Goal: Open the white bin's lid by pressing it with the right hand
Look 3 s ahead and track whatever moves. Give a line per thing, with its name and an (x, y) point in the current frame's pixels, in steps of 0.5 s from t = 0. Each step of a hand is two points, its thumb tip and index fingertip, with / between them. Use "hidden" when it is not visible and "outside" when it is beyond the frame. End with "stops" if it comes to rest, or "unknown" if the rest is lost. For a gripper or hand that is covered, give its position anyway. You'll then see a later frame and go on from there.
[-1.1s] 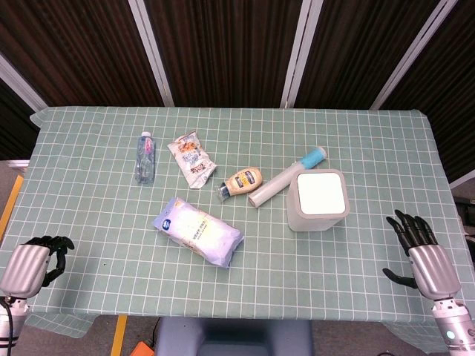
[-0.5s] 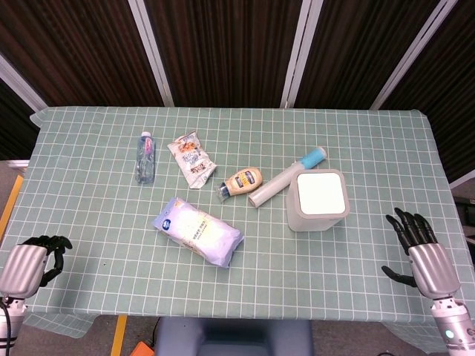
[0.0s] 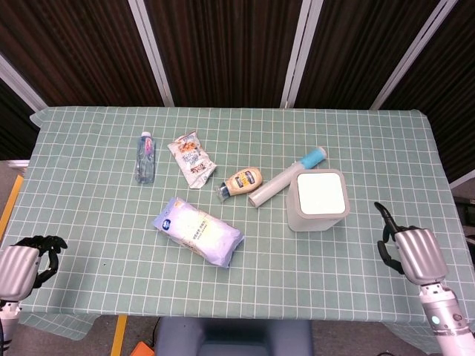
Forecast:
right robot hand: (379, 243)/(376, 203) (355, 231)/(345, 196) (339, 234)/(327, 198) (339, 231)/(328, 194) (357, 226)/(354, 186) (386, 234)/(395, 188) (394, 260)/(405, 209)

